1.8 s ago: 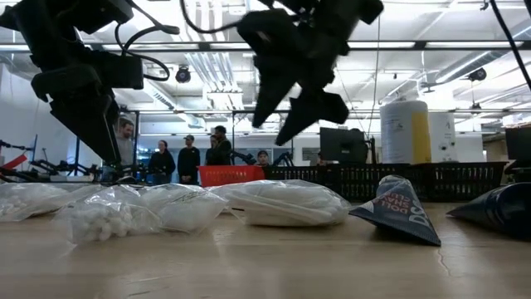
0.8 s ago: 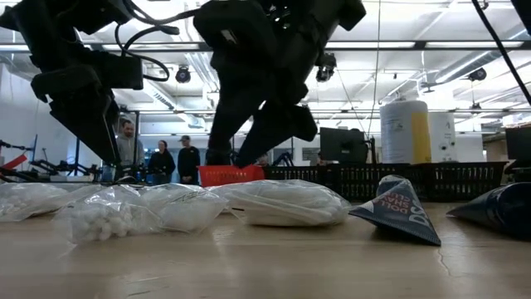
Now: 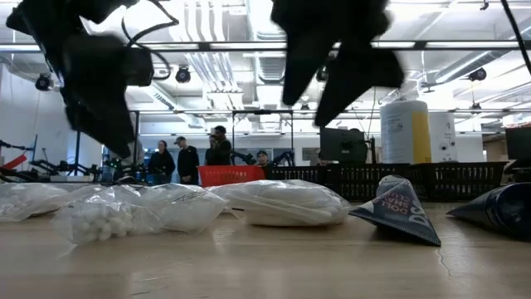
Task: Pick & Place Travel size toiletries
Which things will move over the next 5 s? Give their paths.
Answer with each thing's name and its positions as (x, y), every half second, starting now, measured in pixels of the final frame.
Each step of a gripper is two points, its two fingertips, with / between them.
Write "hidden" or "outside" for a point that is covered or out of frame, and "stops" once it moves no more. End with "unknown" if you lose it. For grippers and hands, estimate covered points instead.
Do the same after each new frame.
blue razor: hidden hidden hidden hidden hidden hidden (18, 226) (32, 138) (181, 28) (242, 9) (273, 13)
robot's left gripper: (127, 154)/(134, 139) (78, 106)/(35, 60) (47, 90)/outside (49, 99)/outside (7, 173)/outside outside outside outside (213, 20)/(213, 14) outside outside
robot's right gripper: (293, 105)/(321, 125) (389, 78)/(416, 92) (383, 42)/(404, 58) (399, 38)/(405, 51) (416, 48)/(423, 62) (422, 60)/(430, 77) (421, 60)/(431, 77) (411, 46)/(418, 62) (388, 6)/(390, 27) outside outside/(330, 11)

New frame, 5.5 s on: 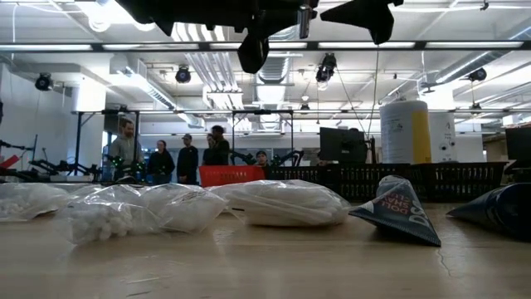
blue razor: (304, 17) (309, 25) (314, 33) (334, 66) (407, 134) (429, 170) hidden hidden hidden hidden hidden
robot's left gripper: (313, 15)/(314, 9) (321, 20)/(322, 14) (321, 20)/(322, 14) (319, 34)/(323, 9) (280, 92)/(290, 71) (266, 100)/(275, 84) (264, 104)/(272, 90) (163, 144)/(158, 138) (97, 149)/(76, 140) (98, 180)/(68, 173) (74, 202)/(42, 191)
robot's right gripper: outside/(320, 17) outside/(318, 11) (316, 3)/(316, 5) (327, 43)/(328, 45) (403, 128)/(406, 130) (425, 164)/(430, 165) (427, 171)/(442, 174) (403, 148)/(425, 155) (389, 127)/(410, 142) (381, 122)/(403, 139) (375, 121)/(396, 138)

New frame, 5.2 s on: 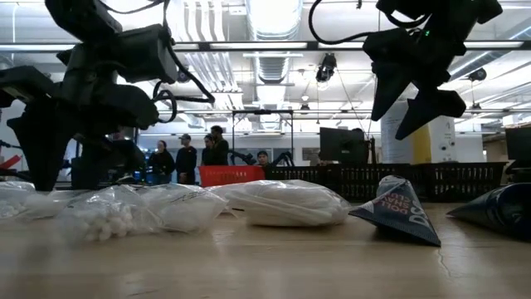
clear bag of white cotton toiletries: (28, 202) (28, 200) (48, 182) (173, 91) (254, 47) (280, 50) (291, 56) (290, 65) (300, 78) (304, 100) (300, 136)
robot's left gripper: (79, 205)/(47, 194) (56, 205)/(37, 197) (83, 164)/(82, 163) (218, 45)/(218, 45) (243, 34)/(243, 34) (278, 35)/(278, 35) (280, 34)/(280, 34) (279, 46)/(279, 41) (272, 74)/(280, 53) (267, 79)/(277, 55) (252, 99)/(265, 81)
robot's right gripper: (375, 121)/(398, 139) (375, 121)/(398, 139) (365, 114)/(383, 131) (324, 63)/(334, 89) (301, 9)/(309, 41) (300, 24)/(311, 51) (302, 35)/(309, 52) (306, 46)/(306, 47) (310, 58)/(310, 59) (317, 74)/(317, 74) (305, 111)/(305, 111)

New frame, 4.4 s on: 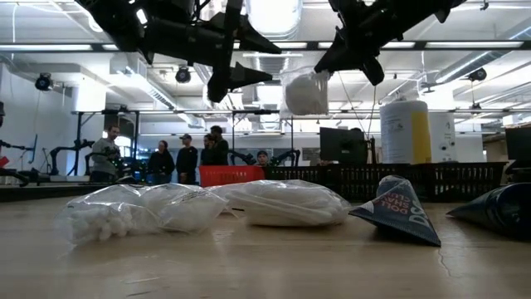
clear bag of white cotton toiletries: (304, 91) (300, 133) (301, 151) (302, 169) (305, 169) stops
robot's left gripper: (269, 76)/(279, 51) (254, 97)/(266, 78) (249, 106)/(261, 89) (248, 108)/(260, 91) (247, 110)/(259, 93) (247, 112)/(259, 93) (246, 113)/(258, 93) (249, 106)/(258, 79) (210, 127)/(212, 96) (204, 128)/(205, 95) (174, 171)/(186, 154)
robot's right gripper: (316, 71)/(316, 71) (307, 111)/(307, 111) (303, 131)/(303, 131) (309, 153)/(309, 153) (314, 159)/(321, 162) (312, 141)/(326, 147) (315, 122)/(331, 132) (313, 89)/(328, 109) (370, 93)/(373, 118) (426, 116)/(403, 133) (407, 133)/(397, 144)

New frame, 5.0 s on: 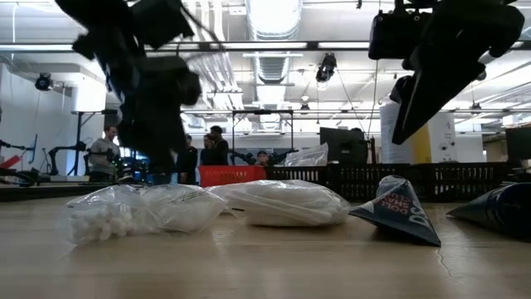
clear bag labelled Vanity Pack: (236, 199) (236, 199) (236, 199) (236, 199) (227, 185) (230, 145) (253, 106) (257, 96) (260, 91) (265, 87) (271, 91)
robot's left gripper: (174, 171)/(186, 154) (155, 192)/(179, 163) (167, 209)/(194, 182) (168, 210)/(182, 195) (171, 198)/(171, 197) (217, 128)/(217, 128) (235, 86)/(235, 86) (240, 79)/(240, 79) (237, 77)/(237, 77) (242, 72)/(242, 72) (242, 72)/(241, 69)
robot's right gripper: (407, 133)/(397, 144) (397, 131)/(390, 142) (391, 132)/(385, 142) (392, 133)/(386, 143) (384, 131)/(382, 140) (325, 73)/(326, 97) (301, 42)/(297, 62) (272, 44)/(271, 60) (258, 58)/(258, 70) (259, 65)/(259, 72) (263, 75)/(263, 76)

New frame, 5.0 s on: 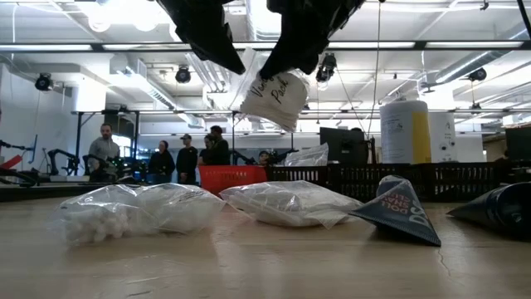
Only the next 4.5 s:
clear bag labelled Vanity Pack: (271, 91) (284, 78) (296, 110) (296, 141) (297, 153) (297, 160) stops
robot's left gripper: (242, 72)/(241, 69) (213, 69)/(213, 61) (204, 45)/(208, 32) (202, 53)/(206, 40) (202, 53)/(205, 41) (201, 54)/(205, 42) (201, 54)/(205, 43) (200, 55)/(205, 45) (197, 67)/(202, 56) (196, 68)/(202, 57)
robot's right gripper: (263, 75)/(263, 76) (280, 65)/(280, 65) (301, 96)/(302, 96) (292, 132)/(293, 133) (298, 143)/(299, 144) (301, 152)/(307, 157) (296, 142)/(309, 151) (313, 126)/(326, 134) (297, 130)/(308, 136) (292, 142)/(299, 145)

